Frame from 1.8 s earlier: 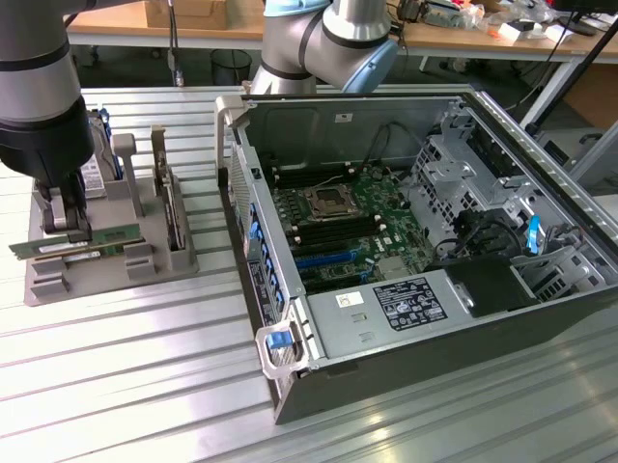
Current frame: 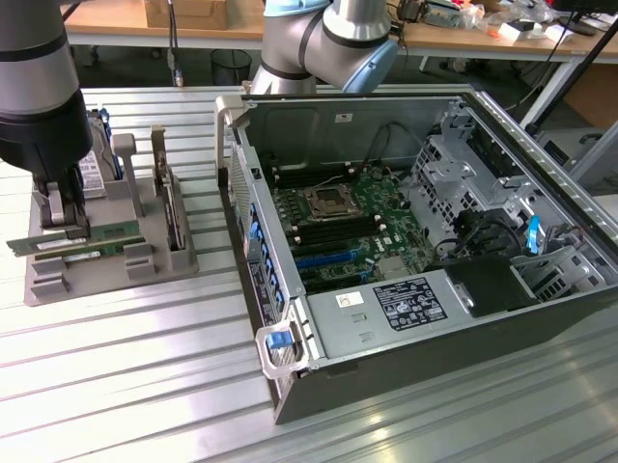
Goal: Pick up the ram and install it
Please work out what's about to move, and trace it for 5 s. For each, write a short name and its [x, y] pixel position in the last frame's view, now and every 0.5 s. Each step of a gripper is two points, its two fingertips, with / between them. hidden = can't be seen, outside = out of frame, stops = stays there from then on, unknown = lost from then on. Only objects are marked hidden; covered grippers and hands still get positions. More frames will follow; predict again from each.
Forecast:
green RAM stick: [75, 238] [75, 237] [74, 236] [73, 235] [73, 234] [72, 233] [72, 231] stops

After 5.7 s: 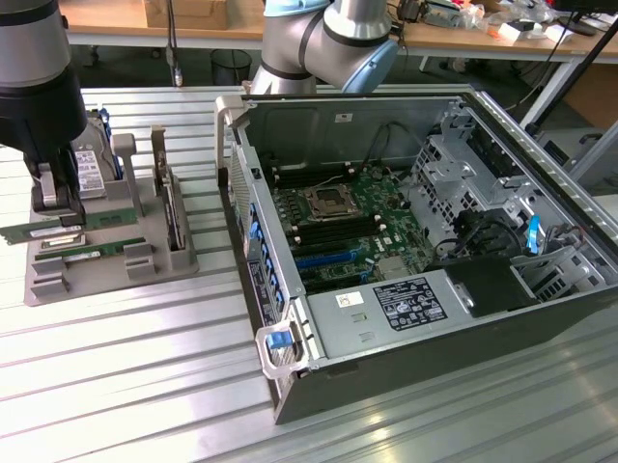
green RAM stick: [68, 226] [68, 225] [67, 223] [66, 222] [66, 221] [65, 220] [64, 218] stops
gripper: [76, 220]/[76, 221] [76, 219]/[76, 220] [75, 218]/[75, 219] [75, 216]/[75, 218] [74, 215]/[74, 217] [74, 214]/[74, 216] [73, 213]/[73, 214] [73, 212]/[73, 213] stops

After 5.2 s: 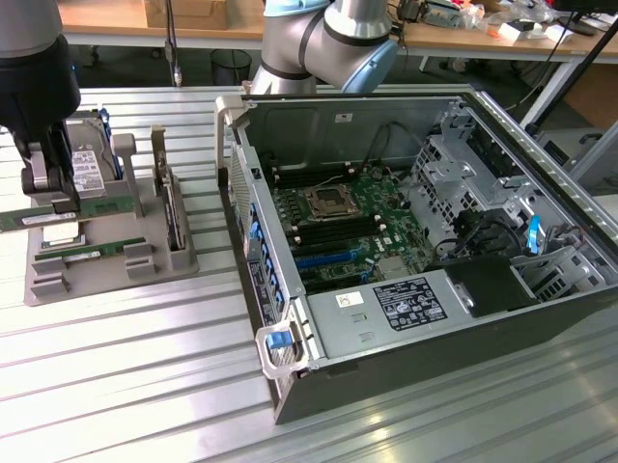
green RAM stick: [62, 214] [61, 213] [60, 211] [60, 209] [59, 208] [58, 206] [57, 205] [56, 203] [56, 202] stops
gripper: [71, 207]/[71, 209] [70, 206]/[70, 207] [70, 205]/[70, 206] [69, 203]/[69, 205] [68, 202]/[68, 203] [68, 200]/[68, 202] [67, 199]/[67, 201] [66, 198]/[66, 199] [65, 196]/[65, 197] stops

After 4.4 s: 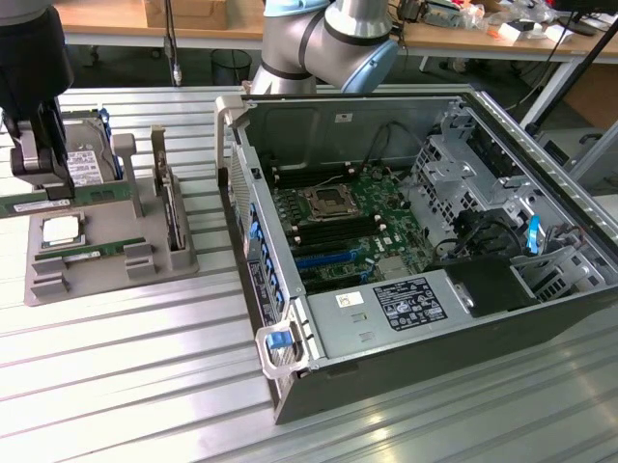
green RAM stick: [55, 201] [54, 199] [53, 197] [52, 195] [52, 194] [51, 193] [51, 192] [50, 190] [49, 188] stops
gripper: [65, 194]/[65, 196] [64, 193]/[64, 194] [63, 191]/[63, 192] [63, 189]/[63, 191] [62, 188]/[62, 190] [62, 187]/[62, 189] [61, 186]/[61, 187] [60, 184]/[61, 186] [59, 182]/[60, 184] [58, 180]/[58, 181] [57, 178]/[57, 179]

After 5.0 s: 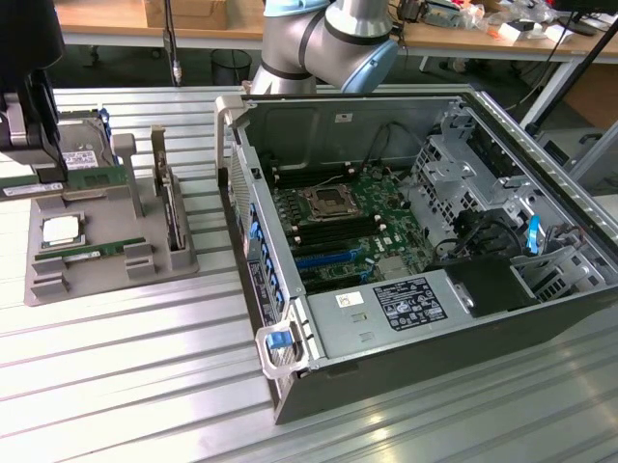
green RAM stick: [47, 184] [47, 183] [46, 182] [45, 180] [44, 179] [44, 177] [44, 177] [43, 176] stops
gripper: [57, 178]/[57, 179] [57, 177]/[57, 178] [56, 175]/[56, 177] [56, 174]/[56, 176] [55, 173]/[55, 174] [55, 172]/[55, 173] [54, 171]/[54, 172] [54, 170]/[54, 171] stops

